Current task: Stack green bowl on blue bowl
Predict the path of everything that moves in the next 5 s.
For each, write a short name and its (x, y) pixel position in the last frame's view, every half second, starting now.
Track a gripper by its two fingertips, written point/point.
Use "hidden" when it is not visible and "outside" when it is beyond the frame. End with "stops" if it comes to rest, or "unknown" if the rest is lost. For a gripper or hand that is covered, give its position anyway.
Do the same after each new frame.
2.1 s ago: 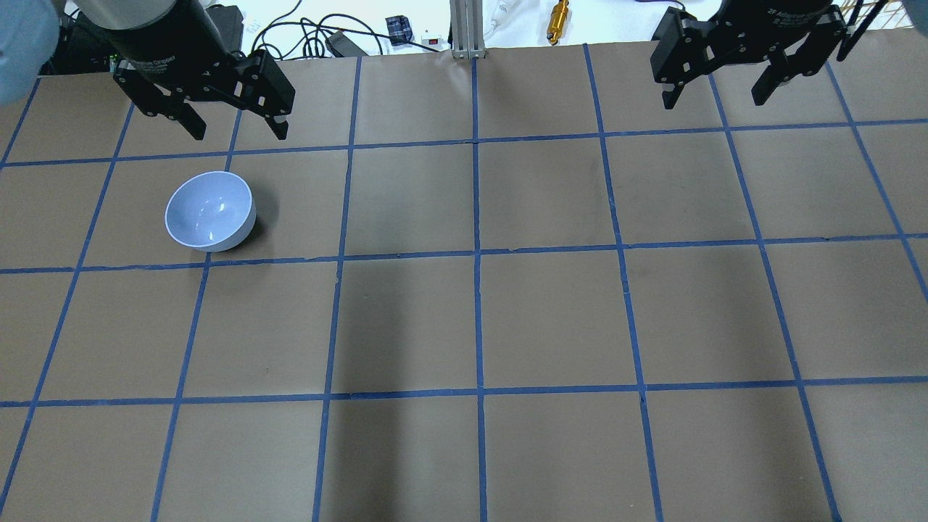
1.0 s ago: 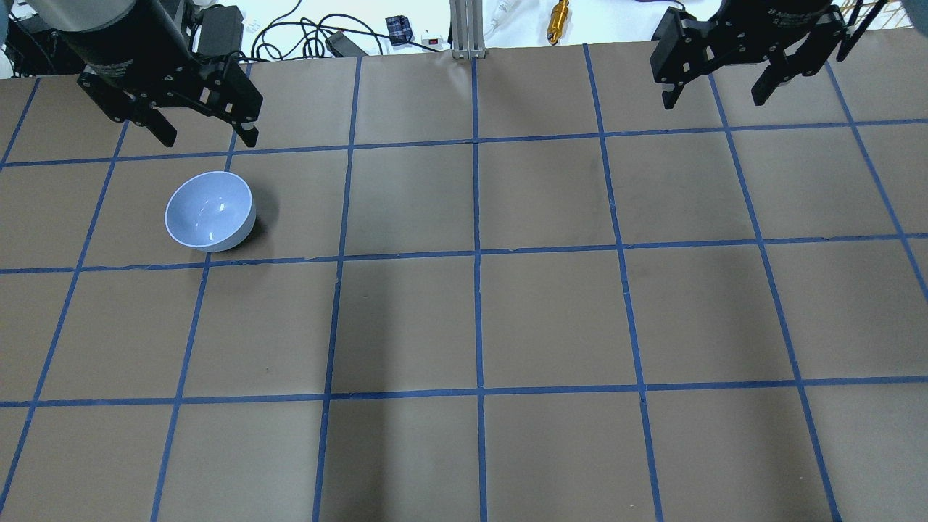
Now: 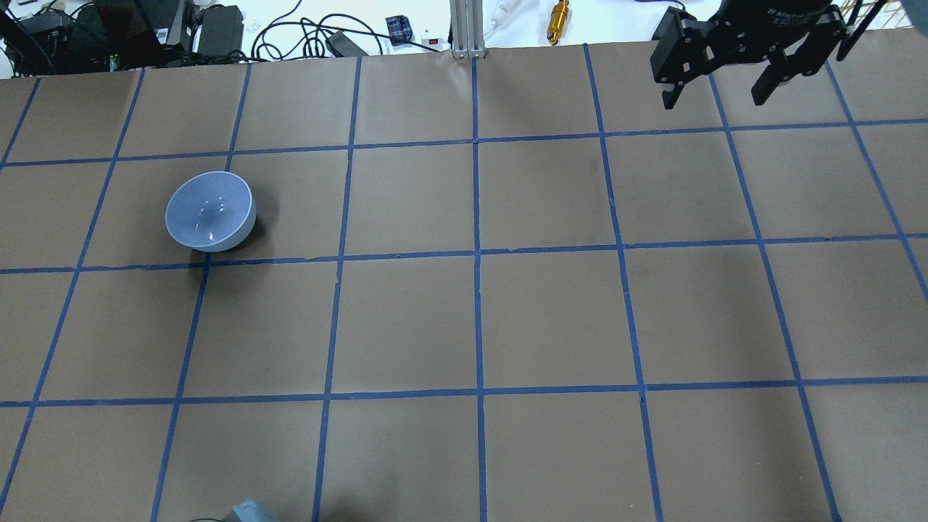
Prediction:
robot's left gripper: outside outside outside outside outside outside outside outside outside outside (44, 159)/(43, 162)

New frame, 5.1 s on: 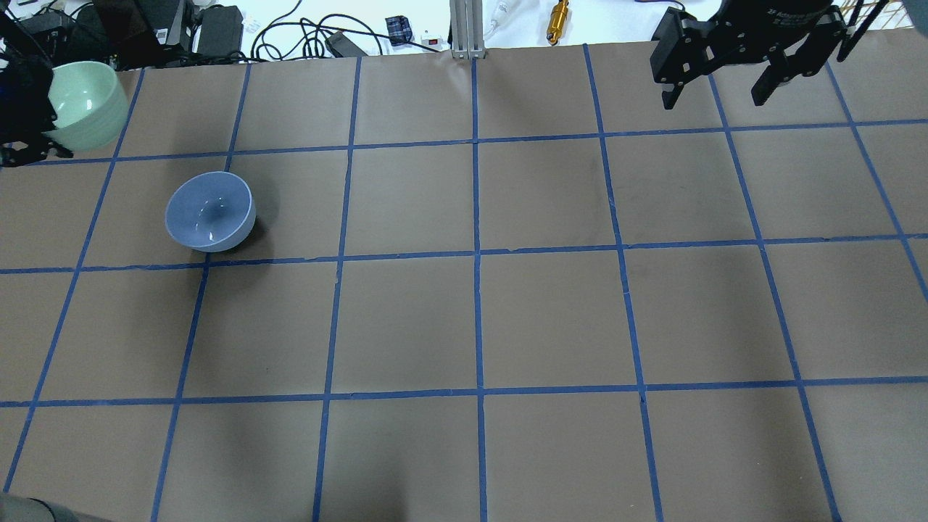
green bowl: (86, 106) (185, 129) (206, 159) (208, 180) (201, 189) (211, 201) stops
robot's left gripper: (70, 153)/(69, 157) (182, 170)/(181, 174) (207, 216)/(206, 219) (198, 224)/(198, 227) (198, 233)/(198, 236) (204, 239)/(203, 243) (190, 202)/(185, 240) (153, 154)/(162, 205) (150, 133)/(193, 170) (185, 146)/(253, 164) (215, 158)/(290, 158)

